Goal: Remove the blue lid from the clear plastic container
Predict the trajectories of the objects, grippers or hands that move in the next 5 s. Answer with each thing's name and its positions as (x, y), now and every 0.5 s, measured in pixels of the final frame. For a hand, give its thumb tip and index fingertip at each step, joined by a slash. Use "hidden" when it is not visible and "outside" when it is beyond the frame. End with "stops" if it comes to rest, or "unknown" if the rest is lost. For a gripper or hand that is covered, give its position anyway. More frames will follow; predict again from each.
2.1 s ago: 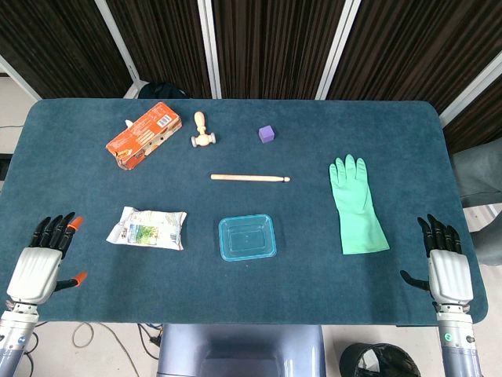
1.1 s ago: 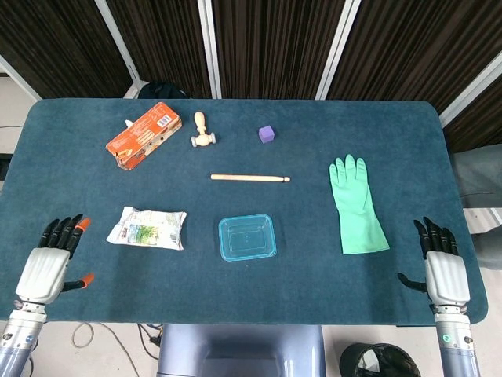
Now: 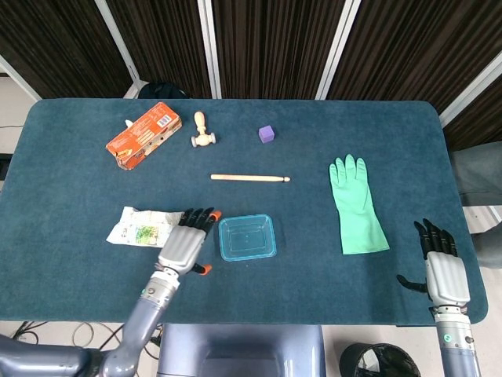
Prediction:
blue translucent lid: (247, 237) (247, 237) (249, 231) (253, 226) (259, 225) (261, 221) (262, 216) (259, 217) (261, 221) (269, 225) (273, 231)
clear plastic container: (247, 238) (247, 238) (249, 232) (253, 226) (258, 225) (261, 222) (262, 217) (259, 218) (261, 222) (268, 226) (272, 232)
left robot hand: (211, 266)/(220, 212) (230, 263)/(237, 210) (238, 255)/(242, 202) (245, 248)/(249, 196) (253, 249)/(258, 197) (256, 245)/(258, 196) (255, 240)/(260, 192) (247, 238)/(262, 192) (245, 239)/(266, 196) (251, 242)/(274, 200) (254, 247)/(278, 205)
right robot hand: (397, 276)/(414, 221) (396, 276)/(413, 221) (395, 277)/(412, 223) (395, 277)/(411, 224) (395, 278)/(411, 224) (394, 278)/(411, 224) (393, 278)/(410, 225) (392, 279)/(408, 225) (376, 279)/(388, 225) (349, 280)/(357, 225) (323, 281)/(329, 225)

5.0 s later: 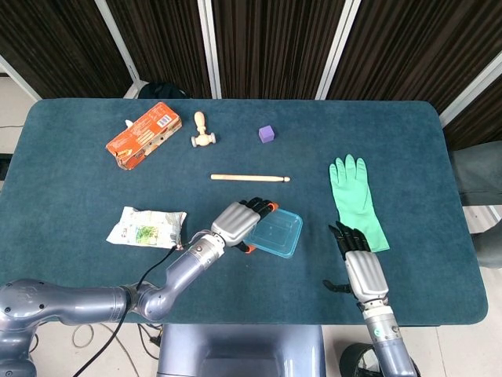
blue translucent lid: (273, 231) (277, 237) (277, 239) (275, 242) (276, 244) stops
clear plastic container: (272, 232) (276, 238) (276, 239) (274, 242) (275, 245) stops
left robot hand: (254, 247)/(278, 205) (258, 252)/(282, 211) (258, 254)/(282, 213) (257, 257)/(280, 216) (260, 259)/(282, 218) (260, 260)/(282, 219) (260, 260)/(282, 220) (260, 260)/(282, 220) (260, 259)/(282, 221) (260, 260)/(282, 223) (262, 261)/(285, 225)
right robot hand: (323, 281)/(329, 225) (312, 276)/(318, 220) (296, 277)/(302, 221) (291, 275)/(298, 220) (289, 274)/(296, 219) (287, 273)/(295, 218) (287, 271)/(296, 215) (287, 268)/(297, 212) (288, 265)/(299, 209) (288, 261)/(300, 205) (286, 264)/(294, 213)

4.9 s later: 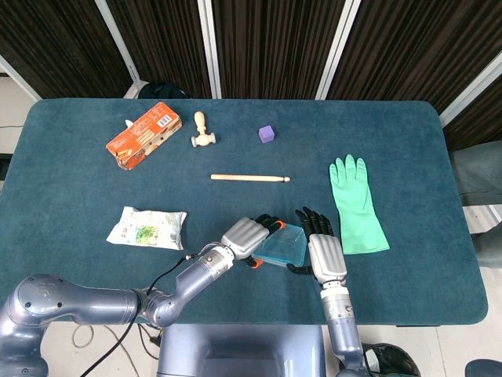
blue translucent lid: (279, 243) (279, 243) (280, 242) (283, 235) (285, 232) (287, 235) (288, 237) (295, 229) (329, 211) (367, 222) (371, 246)
clear plastic container: (278, 246) (278, 247) (279, 247) (282, 244) (282, 244) (278, 255) (266, 271) (259, 276) stops
left robot hand: (262, 261)/(285, 225) (264, 261)/(285, 226) (265, 260)/(285, 226) (266, 257)/(289, 221) (269, 254)/(293, 214) (269, 246)/(293, 202) (266, 242)/(291, 195) (258, 239)/(281, 191) (232, 226)/(249, 173) (192, 221)/(202, 165) (163, 227)/(169, 172)
right robot hand: (287, 265)/(296, 210) (281, 262)/(288, 223) (281, 260)/(286, 236) (290, 249)/(291, 240) (292, 247)/(293, 239) (292, 244)/(294, 236) (293, 240)/(295, 233) (299, 232)/(301, 225) (333, 214)/(335, 206) (369, 221)/(370, 206) (381, 239)/(392, 200)

